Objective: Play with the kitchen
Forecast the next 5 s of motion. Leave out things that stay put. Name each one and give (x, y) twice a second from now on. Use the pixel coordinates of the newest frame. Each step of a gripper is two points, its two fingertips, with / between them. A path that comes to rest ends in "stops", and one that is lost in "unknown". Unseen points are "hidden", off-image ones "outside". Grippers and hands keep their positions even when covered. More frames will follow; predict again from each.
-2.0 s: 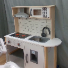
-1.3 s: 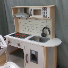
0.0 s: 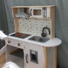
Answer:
gripper: (4, 32)/(8, 35) (4, 30)/(8, 32) (4, 26)/(8, 28) (4, 23)/(9, 24) (6, 21)/(11, 22) (10, 20)/(15, 21) (13, 19)/(18, 19) (15, 17)/(20, 18) (16, 16)/(22, 16) (19, 15)/(24, 15) (22, 15)/(27, 16)

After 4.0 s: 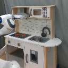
white toy microwave door: (40, 12) (40, 12) (40, 12) (40, 12) (40, 12) (40, 12) (39, 12) (39, 12) (39, 13) (39, 13) (38, 13)
gripper: (16, 16)/(22, 16) (19, 15)/(24, 15) (22, 15)/(27, 16) (27, 16)/(32, 16) (28, 15)/(33, 15) (28, 15)/(33, 15) (30, 15)/(30, 15) (30, 15)/(30, 15) (29, 15)/(29, 15) (29, 15)/(29, 15) (28, 15)/(28, 15)

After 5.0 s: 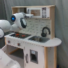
gripper: (28, 15)/(28, 15) (27, 15)/(29, 15) (24, 14)/(30, 14) (18, 10)/(24, 11) (14, 7)/(20, 7) (12, 6)/(18, 7) (11, 5)/(17, 6) (10, 5)/(16, 6) (10, 5)/(16, 6) (11, 5)/(17, 7) (10, 5)/(16, 8)

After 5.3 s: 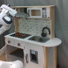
gripper: (10, 5)/(15, 8) (9, 5)/(14, 9) (8, 6)/(13, 10) (7, 6)/(12, 11) (7, 7)/(12, 12) (8, 6)/(12, 12) (9, 6)/(13, 12) (10, 6)/(13, 12) (11, 6)/(14, 12) (13, 6)/(16, 12) (18, 7)/(20, 13)

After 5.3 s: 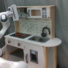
gripper: (20, 8)/(22, 15) (23, 11)/(23, 14) (23, 13)/(23, 13) (29, 13)/(29, 13) (30, 14)/(30, 14) (30, 15)/(30, 15) (31, 15)/(31, 15) (30, 16)/(30, 16) (29, 12)/(29, 19) (28, 11)/(29, 18) (25, 10)/(26, 17)

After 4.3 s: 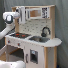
gripper: (29, 12)/(29, 19) (26, 10)/(27, 17) (23, 10)/(24, 16) (20, 10)/(22, 16) (18, 10)/(20, 16) (15, 12)/(18, 17) (9, 15)/(12, 19) (4, 17)/(8, 21) (4, 20)/(8, 23) (5, 22)/(9, 25) (5, 24)/(9, 27)

